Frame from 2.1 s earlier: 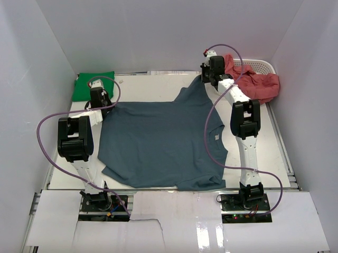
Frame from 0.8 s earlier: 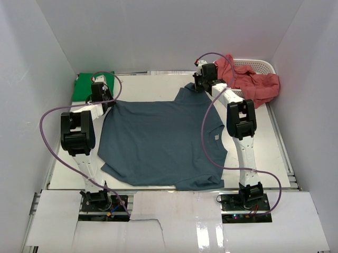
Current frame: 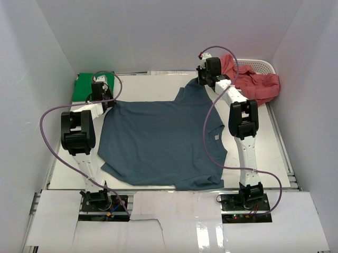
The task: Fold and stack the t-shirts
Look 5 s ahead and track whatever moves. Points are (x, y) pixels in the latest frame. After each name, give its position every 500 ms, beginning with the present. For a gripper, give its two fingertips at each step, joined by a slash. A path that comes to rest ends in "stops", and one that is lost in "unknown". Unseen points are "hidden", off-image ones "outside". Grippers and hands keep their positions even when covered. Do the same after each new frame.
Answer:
robot's left gripper: (113, 102)/(113, 102) (112, 103)/(112, 103) (112, 102)/(112, 102) (111, 103)/(111, 103) (109, 104)/(109, 104) (108, 106)/(108, 106) (108, 106)/(108, 106) (107, 105)/(107, 105) (107, 110)/(107, 110) stops
robot's right gripper: (198, 80)/(198, 80) (201, 82)/(201, 82) (202, 81)/(202, 81) (204, 80)/(204, 80) (207, 81)/(207, 81) (211, 84)/(211, 84) (213, 87)/(213, 87) (213, 90)/(213, 90) (211, 95)/(211, 95) (214, 102)/(214, 102) (215, 107)/(215, 107)

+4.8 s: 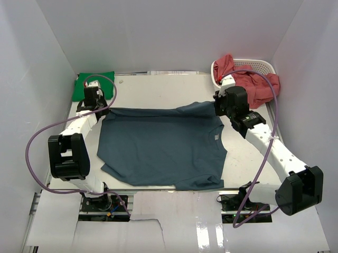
robot's left gripper: (106, 110)/(106, 110) (105, 112)/(105, 112) (105, 120)/(105, 120) (105, 124)/(105, 124) (105, 133)/(106, 132) (99, 137)/(107, 133) (93, 125)/(100, 121) (92, 126)/(99, 121) stops
robot's right gripper: (216, 104)/(216, 104) (215, 110)/(215, 110) (215, 117)/(215, 117) (214, 127)/(214, 127) (215, 134)/(215, 134) (212, 142)/(212, 142) (205, 154)/(220, 149) (204, 128)/(219, 127) (207, 121)/(216, 124) (206, 122)/(215, 125) (207, 127)/(217, 130)

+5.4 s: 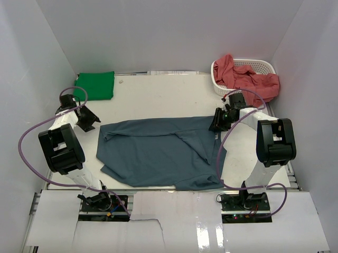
robot's left gripper: (94, 127)/(100, 121) (97, 130)/(102, 123) (97, 134)/(101, 126) (98, 145)/(99, 133) (100, 144)/(98, 129) (105, 148)/(102, 134) (107, 146)/(104, 134) (110, 143)/(106, 132) (108, 137)/(106, 131) (106, 134)/(106, 133) (100, 132)/(100, 132)

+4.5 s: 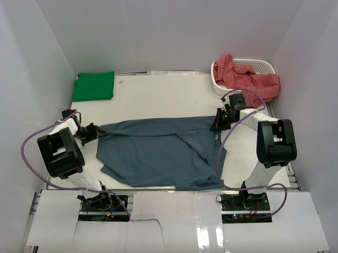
robot's left gripper: (106, 134)/(106, 134) (100, 133)/(100, 133) (100, 137)/(100, 137) (101, 140)/(101, 140) (94, 147)/(104, 134) (93, 142)/(104, 130) (98, 126)/(110, 114) (93, 126)/(103, 114) (96, 127)/(105, 115) (98, 134)/(107, 122) (101, 133)/(107, 124)
robot's right gripper: (212, 129)/(212, 129) (212, 130)/(212, 130) (212, 129)/(212, 129) (213, 131)/(213, 131) (213, 131)/(213, 131) (211, 126)/(218, 128) (213, 117)/(219, 118) (214, 117)/(219, 118) (214, 118)/(214, 118) stops

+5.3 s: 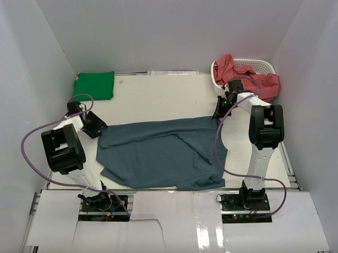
robot's left gripper: (102, 133)/(107, 126) (99, 134)/(104, 127) (98, 135)/(104, 126) (99, 134)/(103, 129) (101, 135)/(103, 131) (102, 133)/(103, 131) (100, 131)/(102, 129) (101, 132)/(103, 130) (102, 133)/(103, 131) (102, 131)/(102, 131) (100, 124)/(100, 124)

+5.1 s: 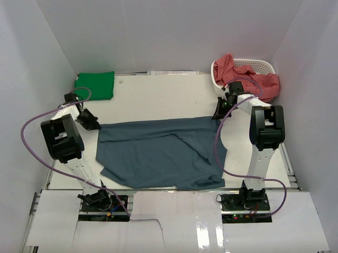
blue-grey t-shirt: (163, 153) (161, 152) (160, 151) (163, 149) (166, 145) stops
robot's left gripper: (100, 127)/(100, 127) (97, 121)/(97, 121) (98, 120)/(98, 120) (96, 117)/(97, 116) (96, 115)/(98, 113) (111, 94)/(115, 91) (155, 109)/(159, 107) (172, 112)/(177, 110) (175, 119)/(179, 117) (178, 121)/(182, 119) (179, 121)/(183, 119)
robot's right gripper: (214, 119)/(214, 119) (215, 119)/(215, 119) (215, 119)/(215, 119) (216, 116)/(216, 116) (211, 106)/(215, 108) (211, 104)/(219, 106) (200, 114)/(207, 115) (192, 124)/(198, 124) (190, 124)/(195, 124) (191, 125)/(193, 125) (189, 124)/(191, 124)

